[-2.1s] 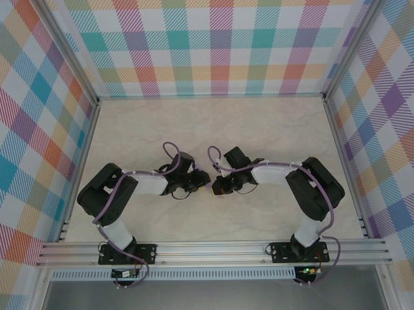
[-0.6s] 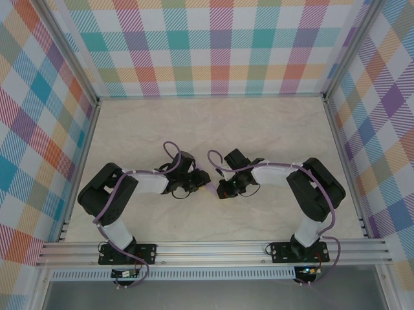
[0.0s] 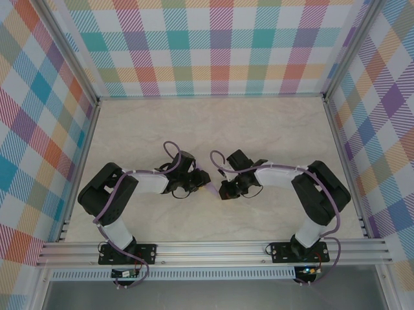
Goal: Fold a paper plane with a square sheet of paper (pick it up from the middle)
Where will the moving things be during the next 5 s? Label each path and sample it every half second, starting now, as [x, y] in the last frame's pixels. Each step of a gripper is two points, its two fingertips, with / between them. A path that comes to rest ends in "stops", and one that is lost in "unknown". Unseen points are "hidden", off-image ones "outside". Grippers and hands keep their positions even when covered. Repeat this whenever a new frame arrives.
robot's left gripper: [206, 184]/[209, 181] [206, 184]/[210, 181] [207, 180]/[211, 178] [205, 178]/[209, 177] [202, 178]/[206, 177] [201, 179]/[205, 179] [201, 179]/[204, 178] [205, 175]/[209, 174] [211, 187]/[215, 187] [215, 193]/[217, 194] [210, 189]/[212, 189]
robot's right gripper: [221, 197]/[221, 197] [213, 192]/[213, 192] [214, 194]/[214, 194] [219, 199]/[219, 199] [221, 201]/[221, 201] stops

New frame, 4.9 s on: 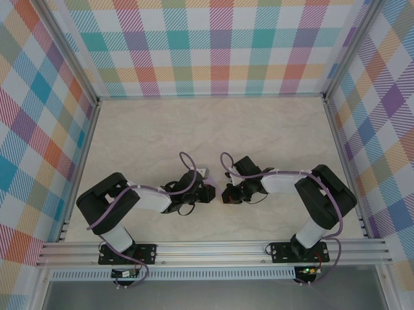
robot's left gripper: [212, 191]/[214, 191] [194, 178]/[196, 177] [185, 168]/[187, 167] [214, 186]/[215, 186] [217, 193]/[218, 193] [202, 181]/[203, 181] [186, 169]/[187, 169] [206, 176]/[207, 176] [216, 188]/[217, 188] stops
robot's right gripper: [223, 203]/[223, 203] [223, 203]/[223, 203] [223, 203]/[223, 203] [224, 203]/[224, 203] [224, 203]/[224, 203] [224, 203]/[224, 203] [224, 204]/[224, 204] [226, 204]/[226, 204] [226, 202]/[226, 202] [219, 195]/[219, 195] [223, 202]/[223, 202]

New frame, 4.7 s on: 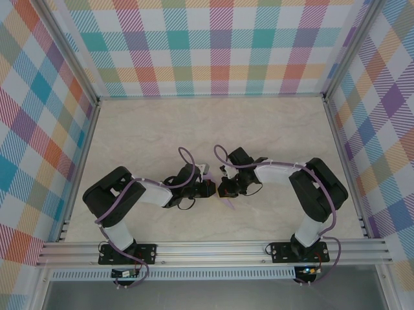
robot's left gripper: [215, 188]/[215, 188] [213, 187]/[213, 187] [213, 187]/[213, 187] [212, 185]/[212, 185] [211, 184]/[211, 184] [211, 184]/[212, 184] [207, 165]/[220, 165] [200, 180]/[218, 177] [200, 184]/[212, 181] [201, 188]/[206, 186] [210, 175]/[210, 175]
robot's right gripper: [219, 197]/[219, 197] [225, 204]/[225, 204] [231, 210]/[231, 210] [224, 200]/[224, 200] [220, 198]/[220, 198] [234, 208]/[234, 208] [233, 185]/[247, 186] [237, 180]/[258, 185] [239, 182]/[260, 187] [239, 183]/[260, 188] [244, 176]/[265, 184]

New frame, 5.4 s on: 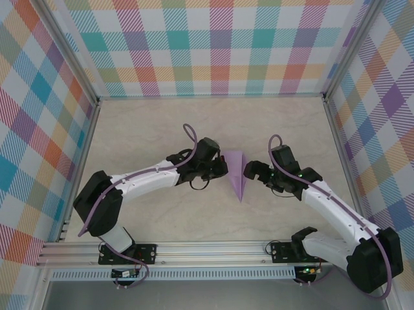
purple paper plane: [236, 172] [224, 185] [222, 185] [221, 184] [221, 184] [220, 184] [218, 183] [218, 182] [222, 181] [220, 163] [219, 152]
robot's left gripper: [225, 169]/[225, 169] [214, 184]/[214, 184] [211, 184]/[211, 184] [210, 184]/[210, 184] [210, 184]/[210, 184] [210, 184]/[210, 184] [207, 186]/[210, 184] [185, 182]/[201, 175] [172, 186]/[192, 177] stops
robot's right gripper: [247, 172]/[267, 180] [238, 179]/[250, 183] [221, 187]/[231, 188] [218, 186]/[232, 184] [217, 192]/[232, 190] [215, 195]/[228, 194] [217, 196]/[227, 195] [222, 192]/[225, 192] [225, 191]/[226, 191] [219, 166]/[219, 166] [218, 163]/[221, 163]

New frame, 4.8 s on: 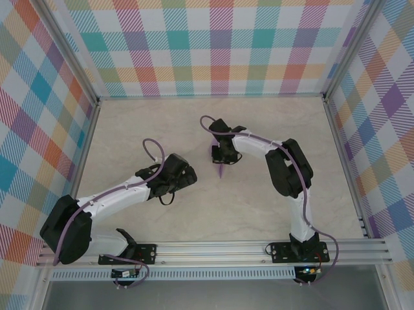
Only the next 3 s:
robot's left gripper: [169, 185]/[190, 176] [168, 185]/[190, 176] [153, 158]/[176, 149] [115, 159]/[138, 151] [125, 159]/[147, 156] [132, 156]/[154, 155] [131, 155]/[153, 153]
robot's right gripper: [219, 162]/[220, 162] [218, 163]/[221, 163] [214, 137]/[232, 140] [276, 142]/[300, 148] [275, 155]/[298, 156] [276, 149]/[298, 150] [276, 148]/[297, 149]

